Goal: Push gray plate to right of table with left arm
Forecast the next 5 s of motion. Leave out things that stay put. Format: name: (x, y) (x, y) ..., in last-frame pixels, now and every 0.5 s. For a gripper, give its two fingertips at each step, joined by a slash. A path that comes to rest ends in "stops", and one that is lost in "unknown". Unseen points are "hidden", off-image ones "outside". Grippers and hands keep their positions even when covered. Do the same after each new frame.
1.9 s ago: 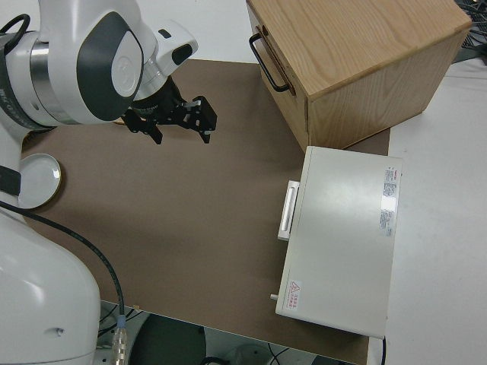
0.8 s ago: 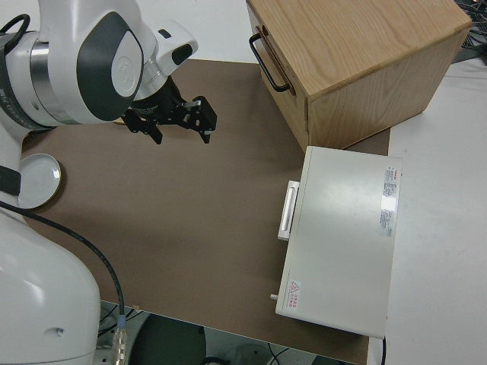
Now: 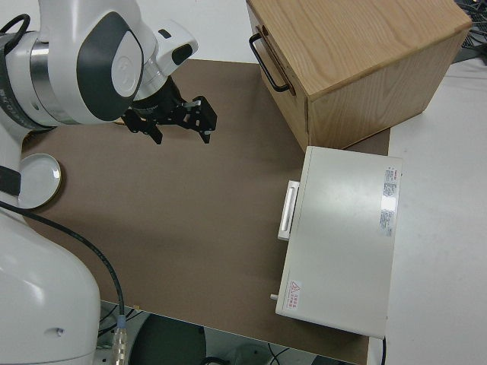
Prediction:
gray plate: (33, 181) (33, 181) (33, 181) (33, 181) (33, 181) (33, 181) (33, 181) (34, 181) (52, 187) (69, 193) (87, 199)

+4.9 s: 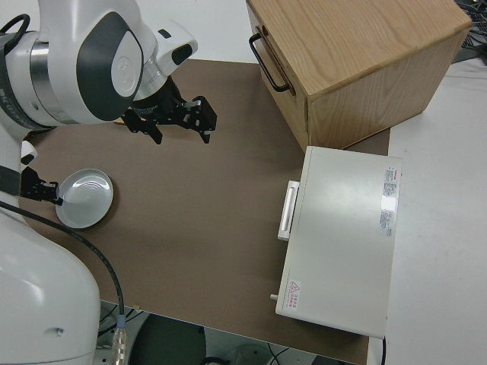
gray plate: (84, 198) (102, 201) (118, 203) (135, 205) (148, 207) (154, 208) stops
left gripper: (62, 201)/(61, 204) (80, 204)/(78, 208) (96, 208)/(94, 211) (112, 211)/(110, 214) (124, 214)/(122, 217) (123, 210)/(118, 213) (104, 195)/(90, 199) (85, 181)/(62, 184) (74, 173)/(46, 175) outside outside

